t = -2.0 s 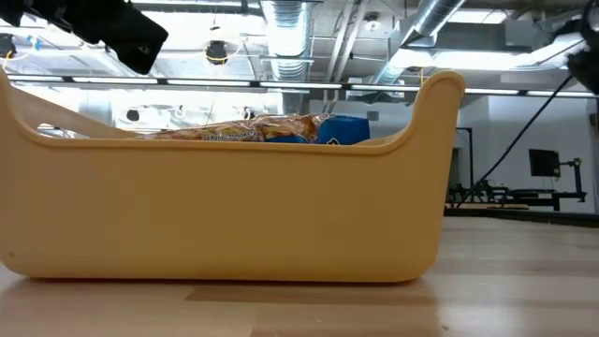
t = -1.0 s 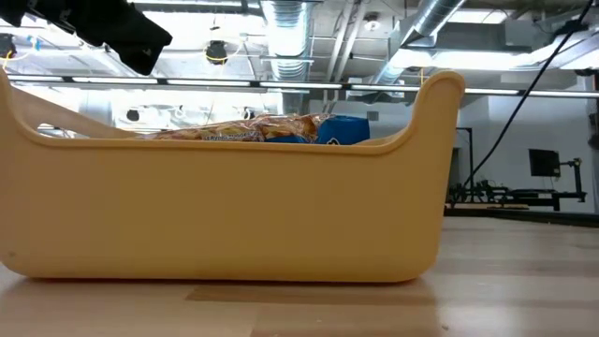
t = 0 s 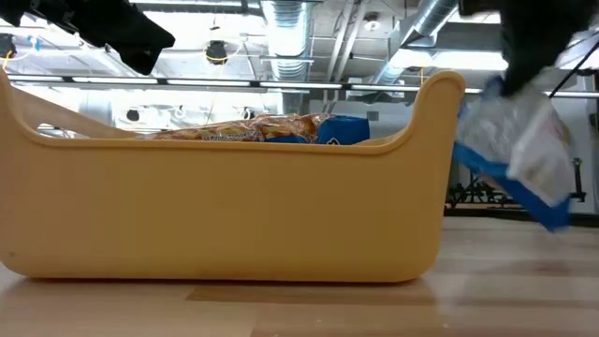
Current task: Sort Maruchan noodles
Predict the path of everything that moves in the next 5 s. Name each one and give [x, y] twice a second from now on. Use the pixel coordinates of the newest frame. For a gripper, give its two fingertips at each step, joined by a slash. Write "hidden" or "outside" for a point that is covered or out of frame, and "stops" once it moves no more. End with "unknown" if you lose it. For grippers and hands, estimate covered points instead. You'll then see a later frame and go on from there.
blue Maruchan ramen packet: [513, 152] [412, 13] [360, 40] [356, 71] [354, 73] stops
robot's left gripper: [174, 41]/[174, 41] [175, 42]/[175, 42] [175, 42]/[175, 42] [175, 42]/[175, 42] [175, 42]/[175, 42] [174, 50]/[174, 50] [174, 51]/[174, 51] [177, 49]/[177, 49] [182, 37]/[182, 36] [127, 18]/outside outside
robot's right gripper: [514, 103]/[514, 103] outside outside [372, 26]/[368, 32] [352, 32]/[340, 63] [417, 85]/[399, 101] [441, 119]/[432, 127] [394, 81]/[393, 88] [387, 97]/[387, 102] stops

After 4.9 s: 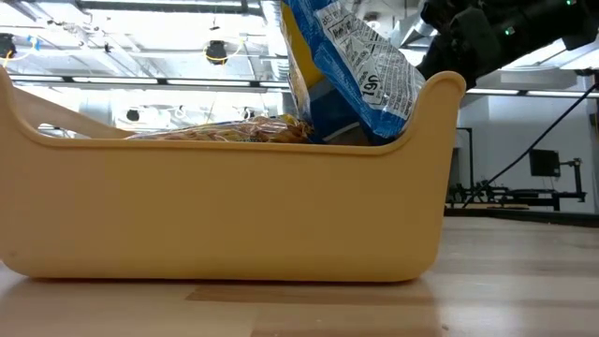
robot's left gripper: outside outside outside outside outside outside outside [107, 28]/[107, 28] [102, 143]/[80, 141] [125, 203]/[96, 215] [82, 178]/[82, 178]

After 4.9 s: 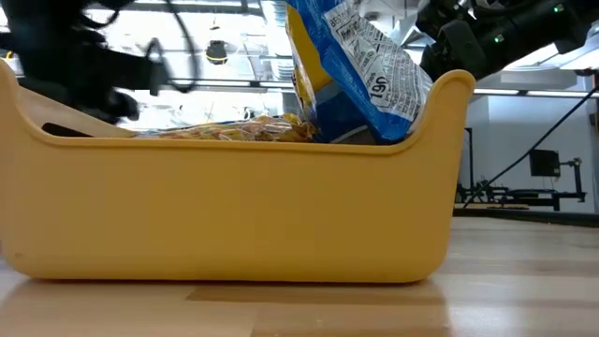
blue Maruchan ramen packet: hidden [140, 67] [191, 15] [181, 45] [171, 79] stops
robot's left gripper: [94, 195]/[93, 195] [143, 69]/[143, 69] outside [205, 38]/[205, 38] [215, 34]/[204, 11] [204, 53]/[203, 49] [204, 83]/[204, 83] [162, 85]/[162, 85] [155, 74]/[155, 74] [155, 74]/[155, 74] [152, 93]/[152, 93]
robot's right gripper: [383, 101]/[383, 105] [384, 103]/[384, 107] [384, 104]/[385, 108] [384, 104]/[385, 108] [384, 103]/[384, 107] [384, 104]/[385, 108] [387, 110]/[387, 113] [388, 111]/[389, 114] [418, 110]/[418, 110] [440, 112]/[440, 112] [453, 126]/[453, 126]

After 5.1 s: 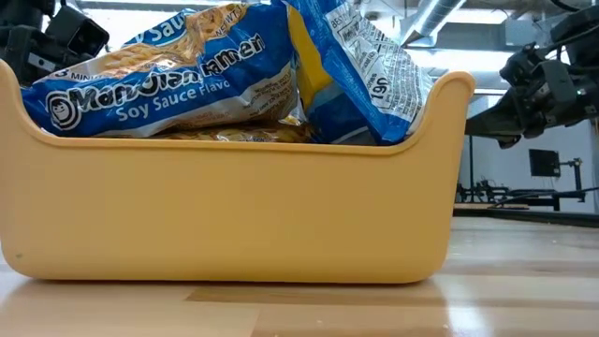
robot's left gripper: [152, 95]/[152, 95] [146, 114]/[146, 114] [146, 115]/[146, 115] [150, 115]/[150, 115] [151, 114]/[151, 114] [152, 112]/[152, 112] [152, 95]/[152, 95] [150, 80]/[150, 80] stops
robot's right gripper: [456, 125]/[456, 126] [462, 117]/[461, 118] [463, 118]/[463, 118] [463, 117]/[462, 118] [463, 117]/[462, 118] [463, 117]/[462, 118] [466, 88]/[465, 90] [477, 81]/[474, 84] stops

